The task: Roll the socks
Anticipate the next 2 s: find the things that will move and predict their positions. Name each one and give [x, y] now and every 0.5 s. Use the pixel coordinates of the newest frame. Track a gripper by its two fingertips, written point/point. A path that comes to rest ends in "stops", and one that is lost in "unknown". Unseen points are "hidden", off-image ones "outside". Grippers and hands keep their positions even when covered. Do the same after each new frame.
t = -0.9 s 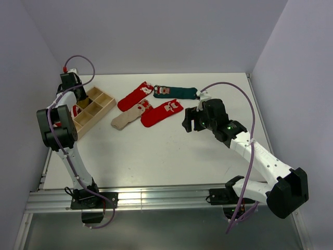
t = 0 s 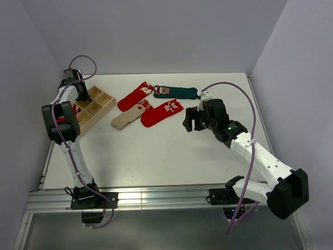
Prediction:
robot's left gripper: [85, 100]/[87, 99] [78, 97]/[88, 94] [38, 76]/[59, 66] [11, 108]/[37, 93] outside/[15, 117]
robot's right gripper: [184, 123]/[196, 119] [187, 120]/[200, 116] [206, 109]/[223, 108] [238, 113]/[257, 115] [247, 117]/[266, 121]

